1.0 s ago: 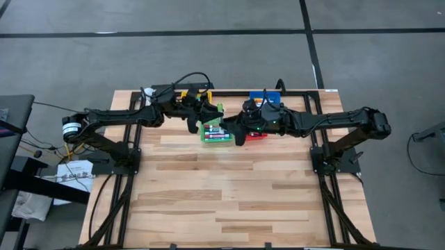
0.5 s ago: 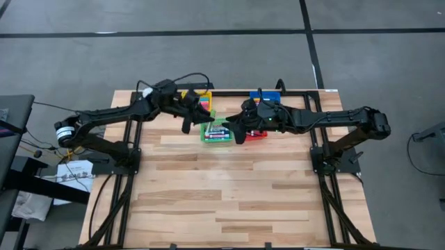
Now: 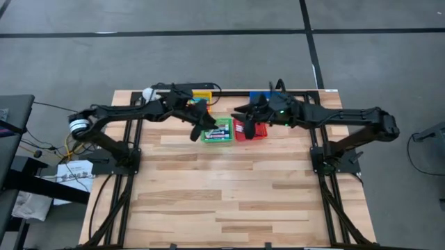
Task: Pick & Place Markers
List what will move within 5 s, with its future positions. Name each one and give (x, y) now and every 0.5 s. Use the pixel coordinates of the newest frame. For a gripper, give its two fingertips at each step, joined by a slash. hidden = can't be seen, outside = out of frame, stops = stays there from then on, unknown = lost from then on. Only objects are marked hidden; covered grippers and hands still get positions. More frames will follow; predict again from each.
robot's left gripper: (218, 125)/(218, 127) (224, 127)/(223, 129) (222, 127)/(221, 129) (222, 127)/(222, 131) (222, 113)/(222, 122) (195, 102)/(196, 112) (172, 114)/(172, 122) (171, 128)/(169, 136) (175, 130)/(174, 137) (176, 136)/(175, 144) (180, 136)/(179, 144)
robot's right gripper: (230, 116)/(233, 111) (244, 109)/(247, 104) (257, 107)/(258, 103) (258, 108)/(259, 104) (259, 106)/(260, 102) (258, 112)/(259, 108) (277, 114)/(276, 110) (287, 125)/(286, 121) (281, 127)/(281, 123) stops

